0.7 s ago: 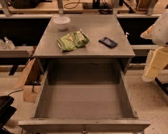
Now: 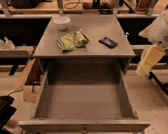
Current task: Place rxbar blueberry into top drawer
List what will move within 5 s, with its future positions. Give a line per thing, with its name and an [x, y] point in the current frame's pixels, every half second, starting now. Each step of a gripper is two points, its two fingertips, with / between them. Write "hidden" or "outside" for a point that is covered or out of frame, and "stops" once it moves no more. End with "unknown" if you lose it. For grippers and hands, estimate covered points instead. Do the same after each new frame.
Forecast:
robot gripper: [140, 74]/[138, 72] [135, 61]/[133, 59] [131, 54]/[130, 52] [129, 51]/[128, 49] [123, 48]/[122, 46] [113, 44]/[113, 42] [108, 44]/[108, 42] [104, 46]/[106, 41] [102, 46]/[105, 41] [103, 43]/[107, 40] [104, 42]/[106, 40]

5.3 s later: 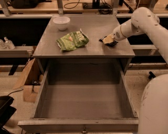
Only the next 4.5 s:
dark blue rxbar: [108, 41] [109, 36] [111, 33] [108, 43] [102, 56] [97, 75] [94, 79] [91, 85] [90, 88] [90, 88]
robot gripper: [104, 42]/[106, 40] [104, 37]/[106, 35] [105, 33]/[106, 31] [102, 43]/[103, 41] [96, 57]/[97, 54] [90, 76]/[92, 73] [88, 80]/[90, 78] [86, 85]/[87, 83] [85, 89]/[86, 86] [85, 89]/[86, 86]

